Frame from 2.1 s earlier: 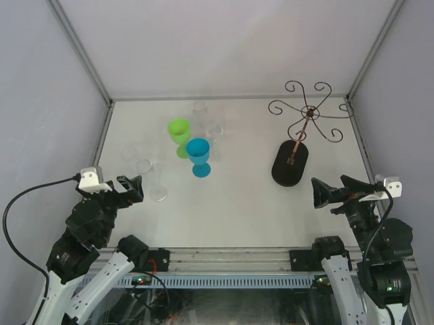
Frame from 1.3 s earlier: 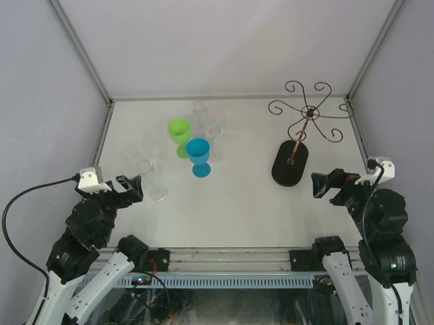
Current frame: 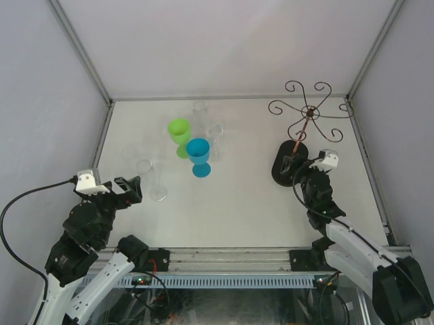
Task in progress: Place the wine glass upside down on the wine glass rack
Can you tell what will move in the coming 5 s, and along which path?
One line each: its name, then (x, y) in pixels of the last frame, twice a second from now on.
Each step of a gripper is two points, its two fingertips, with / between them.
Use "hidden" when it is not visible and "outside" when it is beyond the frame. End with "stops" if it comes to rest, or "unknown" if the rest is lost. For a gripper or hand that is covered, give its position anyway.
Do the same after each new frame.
copper wire glass rack with black base: (302, 137) (303, 137) (305, 134) (291, 123) (270, 118) (262, 118) (262, 118) (263, 119) (266, 120) stops
robot's right gripper: (286, 157)/(306, 163) (295, 143)/(309, 147) (302, 137)/(303, 137) (284, 125)/(286, 125) (264, 121)/(265, 120) (254, 122)/(255, 121) (252, 127)/(258, 124) (255, 133)/(265, 129) (257, 141)/(270, 137) (260, 145)/(274, 141) (254, 138)/(268, 134)

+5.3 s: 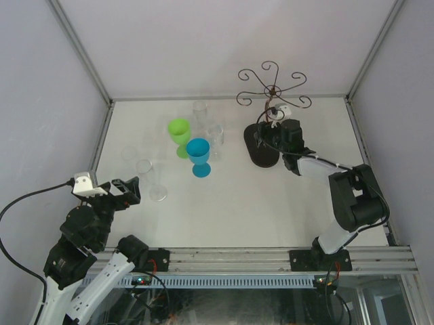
robot's left gripper: (110, 182)/(136, 177) (110, 182)/(136, 177) (110, 182)/(135, 177) (110, 182)/(135, 177) (112, 182)/(138, 177) (110, 183)/(136, 178) (106, 185)/(133, 179) (105, 186)/(131, 179) stops
robot's right gripper: (256, 134)/(270, 131) (262, 130)/(276, 128) (271, 139)/(286, 138) (279, 152)/(295, 151) (278, 174)/(300, 171) (238, 198)/(260, 188) (200, 175)/(224, 166) (188, 168)/(211, 158) (187, 158)/(210, 150) (187, 154)/(209, 146) (189, 152)/(211, 144)

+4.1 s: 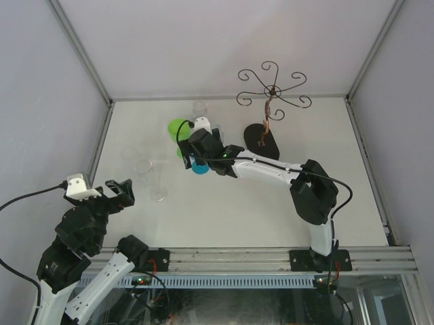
blue plastic wine glass: (199, 154) (198, 153) (198, 153) (202, 156) (208, 163) (217, 169) (230, 171) (239, 166) (240, 159) (238, 160) (234, 164)
robot's left gripper: (103, 186)/(129, 179) (102, 186)/(128, 179) (102, 186)/(128, 179) (101, 187)/(126, 180) (99, 187)/(125, 180) (95, 184)/(121, 180) (127, 169)/(150, 170) (173, 169)/(192, 175) (194, 169)/(209, 174) (202, 169)/(211, 171) (208, 169)/(208, 169)
robot's right gripper: (188, 157)/(210, 149) (188, 154)/(210, 146) (187, 150)/(210, 143) (188, 152)/(208, 144) (197, 164)/(216, 154) (210, 173)/(229, 162) (222, 175)/(240, 164) (237, 170)/(255, 161) (237, 160)/(254, 151) (236, 165)/(250, 153) (233, 170)/(247, 156)

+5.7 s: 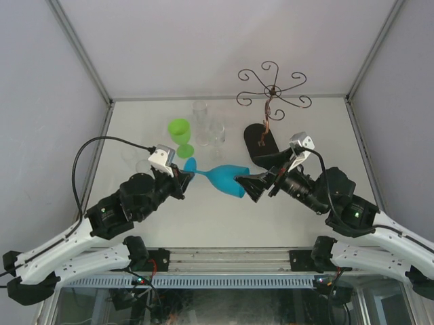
blue plastic wine glass: (220, 179) (208, 175) (221, 189) (232, 202) (237, 209) (236, 208) (235, 207) (234, 205) (235, 202) (248, 197) (264, 193)
robot's left gripper: (192, 172)/(192, 172) (179, 167)/(179, 167) (196, 177)/(196, 177) (208, 180)/(208, 180) (214, 184)/(214, 184) (212, 183)/(212, 183) (210, 182)/(210, 182) (210, 182)/(210, 182) (203, 175)/(209, 182) (184, 157)/(202, 170) (184, 154)/(207, 168)
robot's right gripper: (235, 177)/(253, 159) (240, 181)/(261, 165) (247, 190)/(266, 174) (233, 197)/(244, 183) (221, 194)/(226, 188) (219, 193)/(222, 189) (216, 195)/(218, 191) (217, 191)/(217, 190) (220, 186)/(220, 185) (236, 180)/(237, 180) (259, 175)/(260, 174)

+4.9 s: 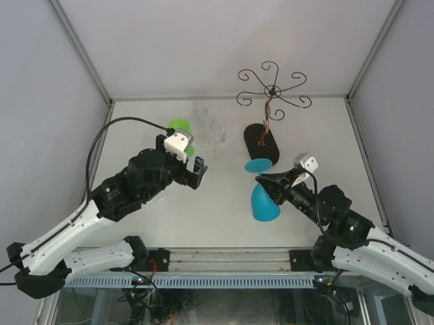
blue plastic wine glass: (264, 194) (268, 187) (279, 178) (298, 156) (296, 147) (293, 140) (291, 137) (290, 132) (284, 130) (278, 127) (272, 127)
robot's left gripper: (182, 152)/(205, 166) (181, 155)/(205, 167) (179, 153)/(204, 165) (175, 159)/(199, 172) (169, 151)/(193, 163) (169, 135)/(193, 144) (174, 134)/(197, 144) (177, 135)/(200, 145) stops
robot's right gripper: (256, 177)/(257, 176) (261, 173)/(261, 172) (276, 166)/(277, 165) (301, 141)/(302, 140) (296, 133)/(297, 133) (294, 126)/(295, 126) (291, 123)/(292, 123) (290, 119)/(291, 119) (284, 116)/(284, 115) (276, 114)/(276, 113) (269, 115)/(269, 114)

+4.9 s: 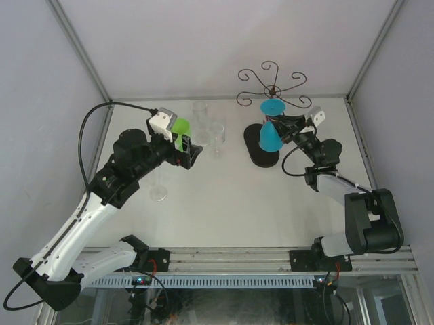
robot's left gripper: (179, 136)/(201, 147) (178, 136)/(200, 147) (177, 135)/(199, 146) (176, 135)/(198, 145) (171, 133)/(194, 143) (157, 131)/(182, 138) (153, 134)/(179, 139) (161, 135)/(184, 143) (164, 139)/(186, 147) (164, 132)/(185, 139) (169, 129)/(189, 136)
robot's right gripper: (270, 115)/(270, 114) (265, 118)/(266, 118) (271, 122)/(272, 121) (279, 119)/(280, 118) (276, 122)/(283, 117) (275, 129)/(297, 118) (286, 149)/(308, 144) (279, 170)/(298, 166) stops

